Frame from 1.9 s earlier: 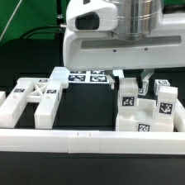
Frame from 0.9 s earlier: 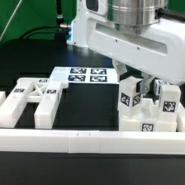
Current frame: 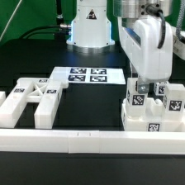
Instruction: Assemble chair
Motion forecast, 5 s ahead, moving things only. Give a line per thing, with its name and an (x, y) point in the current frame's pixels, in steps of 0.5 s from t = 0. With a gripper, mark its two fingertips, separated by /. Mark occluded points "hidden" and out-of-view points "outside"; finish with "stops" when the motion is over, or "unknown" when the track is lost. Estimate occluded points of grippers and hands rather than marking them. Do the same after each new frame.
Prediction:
gripper: (138, 84)/(142, 90) (132, 81)/(148, 94) (123, 84)/(154, 93) (119, 88)/(156, 92) (120, 89)/(152, 90) (128, 89)/(144, 90) (128, 88)/(143, 91) (129, 88)/(141, 92) (132, 87)/(135, 93) (134, 83)/(145, 95) (126, 85)/(153, 94)

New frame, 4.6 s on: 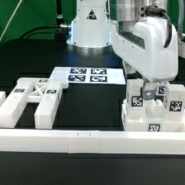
gripper: (132, 84)/(146, 96) (124, 85)/(154, 93) (121, 88)/(158, 91) (118, 91)/(154, 90) (127, 90)/(144, 90) (128, 89)/(143, 92) (131, 89)/(140, 94) (125, 86)/(148, 97) (117, 88)/(152, 93) (115, 91)/(153, 91) (116, 92)/(147, 90)

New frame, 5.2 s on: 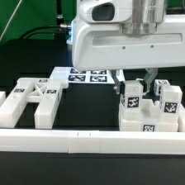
white chair leg: (132, 101) (132, 101) (134, 101) (137, 102) (137, 102) (137, 102) (137, 102) (135, 102) (135, 102) (136, 103) (137, 103)
white chair seat: (148, 119) (149, 119) (150, 119) (152, 120) (153, 120) (153, 120) (153, 120) (151, 120) (150, 120) (153, 120) (153, 120)
white chair leg: (170, 104) (171, 104) (173, 104) (175, 104) (175, 104) (175, 104) (175, 104) (173, 105) (173, 105) (175, 104) (175, 104)
gripper: (121, 92)/(142, 91) (124, 91)/(140, 92) (129, 91)/(144, 94) (132, 91)/(143, 95) (125, 88)/(154, 97) (119, 90)/(156, 95) (117, 93)/(155, 92) (121, 94)/(146, 92) (125, 93)/(142, 92) (131, 91)/(147, 94) (135, 91)/(146, 96)

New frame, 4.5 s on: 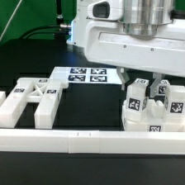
gripper: (131, 91)/(147, 94) (135, 91)/(146, 96) (129, 86)/(157, 96) (121, 89)/(159, 93) (118, 93)/(155, 92) (128, 93)/(145, 93) (129, 93)/(145, 94) (131, 91)/(145, 96) (135, 91)/(144, 97) (124, 87)/(155, 98) (118, 90)/(155, 96)

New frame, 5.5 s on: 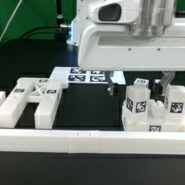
white chair leg: (137, 105) (137, 105) (136, 105) (137, 105) (137, 105) (138, 105) (138, 105) (137, 105) (135, 105) (132, 105) (128, 104)
white chair seat: (153, 120) (153, 120) (153, 120) (153, 120) (153, 120) (153, 120) (153, 120) (152, 120) (150, 120) (149, 121) (146, 122)
white chair leg: (175, 104) (175, 104) (175, 104) (175, 105) (175, 105) (175, 105) (175, 105) (175, 105) (173, 106) (171, 107) (169, 109)
gripper: (118, 94)/(155, 93) (125, 94)/(147, 93) (128, 93)/(145, 94) (132, 91)/(146, 95) (133, 90)/(143, 97) (126, 88)/(156, 99) (119, 90)/(157, 96) (113, 95)/(150, 95) (122, 96)/(144, 95) (125, 94)/(142, 95) (119, 92)/(135, 96)

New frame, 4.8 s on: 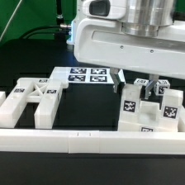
white chair leg: (130, 104) (126, 105) (126, 105) (126, 105) (126, 105) (126, 105) (126, 105) (123, 105) (120, 105) stops
white chair seat: (148, 121) (144, 122) (144, 122) (144, 122) (144, 122) (144, 122) (144, 122) (141, 122) (139, 122) stops
white chair leg: (171, 108) (165, 109) (165, 109) (165, 109) (165, 109) (165, 109) (165, 109) (163, 109) (161, 109) stops
gripper: (123, 93)/(140, 96) (116, 90)/(135, 97) (109, 77)/(145, 84) (105, 74)/(140, 80) (105, 68)/(139, 70) (105, 70)/(138, 72) (107, 85)/(140, 88) (103, 89)/(136, 93) (101, 99)/(134, 103) (105, 101)/(139, 106) (102, 110)/(136, 114)

